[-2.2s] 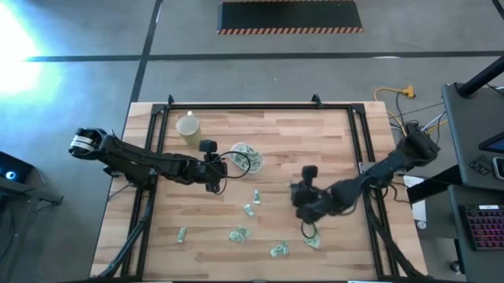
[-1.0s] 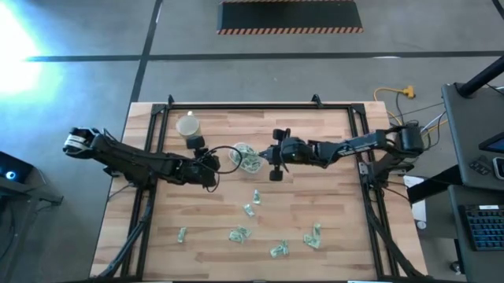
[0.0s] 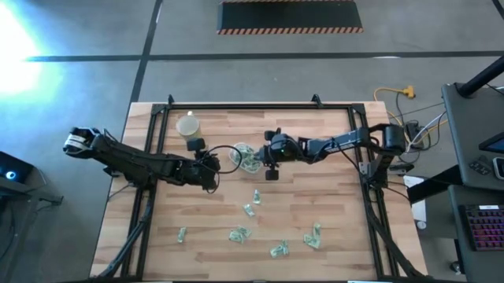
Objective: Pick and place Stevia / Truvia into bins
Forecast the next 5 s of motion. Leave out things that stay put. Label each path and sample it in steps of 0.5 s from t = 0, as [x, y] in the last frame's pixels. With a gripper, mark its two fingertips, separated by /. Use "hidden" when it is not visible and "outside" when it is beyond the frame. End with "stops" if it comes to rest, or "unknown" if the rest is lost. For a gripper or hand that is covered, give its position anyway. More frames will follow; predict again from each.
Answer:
robot's left gripper: [217, 154]/[218, 159] [220, 160]/[221, 164] [231, 181]/[231, 186] [244, 206]/[242, 211] [250, 210]/[248, 215] [251, 211]/[249, 214] [251, 210]/[249, 213] [250, 211]/[250, 212] [250, 204]/[250, 204] [247, 166]/[247, 166] [244, 153]/[244, 153]
robot's right gripper: [254, 158]/[254, 156] [261, 159]/[260, 153] [284, 168]/[283, 163] stops

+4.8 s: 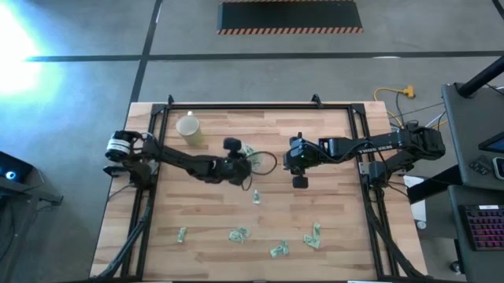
robot's left gripper: [245, 154]/[245, 154] [244, 154]/[244, 154] [241, 150]/[241, 154] [236, 145]/[238, 152] [224, 154]/[227, 162] [223, 160]/[225, 169] stops
robot's right gripper: [284, 169]/[284, 166] [284, 169]/[284, 166] [284, 169]/[283, 166] [281, 168]/[281, 165] [269, 184]/[268, 181] [260, 189]/[259, 186] [259, 192]/[258, 189] [263, 192]/[261, 190] [260, 195]/[259, 192] [259, 194]/[256, 188] [259, 196]/[255, 188]

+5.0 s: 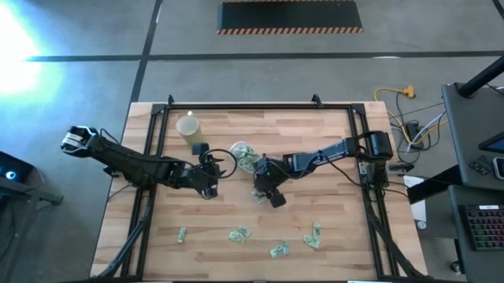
green sweetener packet: [257, 197] [257, 197] [257, 197] [258, 197] [259, 198] [260, 199] hidden [252, 160] stops
robot's right gripper: [259, 196]/[255, 188] [258, 197]/[254, 189] [257, 197]/[254, 190] [257, 195]/[255, 192] [257, 195]/[257, 195] [257, 197]/[257, 197] [255, 182]/[255, 182] [253, 160]/[253, 160] [253, 156]/[253, 156] [254, 156]/[253, 154] [258, 156]/[258, 151]

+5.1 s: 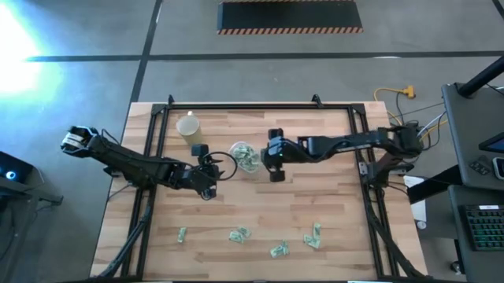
robot's left gripper: [222, 161]/[224, 169] [224, 173]/[224, 182] [206, 197]/[206, 205] [186, 216]/[188, 225] [186, 229]/[188, 237] [180, 226]/[184, 233] [181, 227]/[185, 234] [181, 227]/[185, 234] [182, 229]/[185, 235] [187, 233]/[187, 233] [206, 217]/[206, 218]
robot's right gripper: [262, 159]/[262, 153] [290, 184]/[289, 180] [298, 187]/[298, 184] stops

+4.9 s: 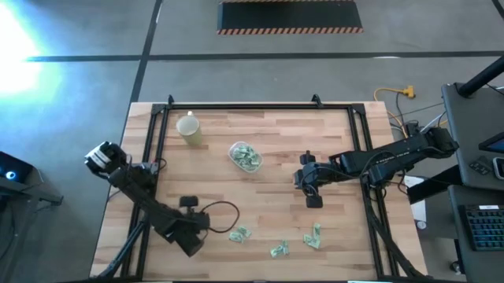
robot's left gripper: [200, 223]/[200, 224] [230, 188]/[230, 188] [241, 153]/[241, 153] [242, 146]/[243, 146] [244, 147]/[245, 150] [240, 142]/[242, 149] [235, 155]/[235, 162] [233, 165]/[233, 172] [231, 181]/[231, 189] [230, 187]/[229, 196] [230, 187]/[229, 196]
robot's right gripper: [296, 188]/[295, 185] [295, 188]/[295, 185] [295, 188]/[295, 185] [295, 188]/[294, 185] [295, 188]/[294, 185] [295, 188]/[294, 185] [297, 198]/[297, 196] [304, 213]/[303, 210] [314, 227]/[314, 225] [316, 233]/[316, 230] [313, 232]/[313, 226]

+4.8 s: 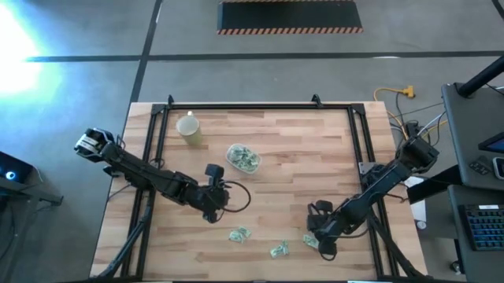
green sweetener packet: hidden hidden hidden hidden hidden [298, 211] [281, 192] [264, 174] [252, 159] [250, 157] [248, 158]
robot's left gripper: [230, 187]/[229, 196] [230, 187]/[229, 196] [229, 187]/[228, 196] [229, 187]/[228, 196] [229, 187]/[228, 196] [230, 187]/[229, 196] [226, 182]/[225, 190] [216, 176]/[216, 185] stops
robot's right gripper: [314, 233]/[314, 229] [313, 234]/[312, 224] [309, 229]/[309, 219] [307, 223]/[307, 217] [307, 219]/[307, 219] [298, 213]/[298, 213] [279, 190]/[279, 190] [261, 176]/[261, 176] [254, 163]/[254, 163] stops

